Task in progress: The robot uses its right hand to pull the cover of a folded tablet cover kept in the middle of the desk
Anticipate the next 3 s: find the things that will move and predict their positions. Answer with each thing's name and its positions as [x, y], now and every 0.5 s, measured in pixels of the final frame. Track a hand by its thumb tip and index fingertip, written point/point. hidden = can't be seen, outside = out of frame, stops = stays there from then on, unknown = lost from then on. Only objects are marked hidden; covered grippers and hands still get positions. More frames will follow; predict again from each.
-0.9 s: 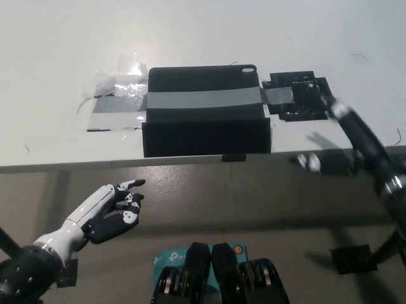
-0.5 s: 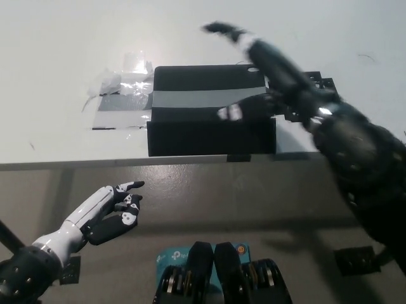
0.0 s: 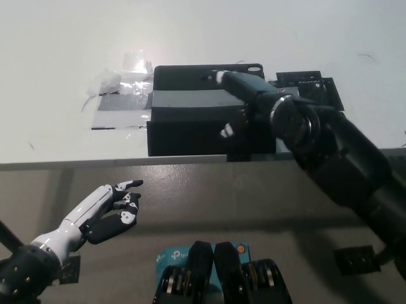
black folding tablet cover: [209, 111] [209, 111] [209, 111] [209, 111] [208, 113] [209, 135] [209, 137]
left robot hand: [140, 195]/[142, 182] [140, 194]/[143, 181] [139, 190]/[142, 178] [139, 185]/[142, 171] [139, 180]/[141, 166] stops
right robot hand: [218, 137]/[203, 78] [222, 148]/[203, 91] [227, 163]/[203, 109] [234, 171]/[216, 119] [227, 172]/[220, 123] [229, 215]/[226, 169] [278, 196]/[281, 145]

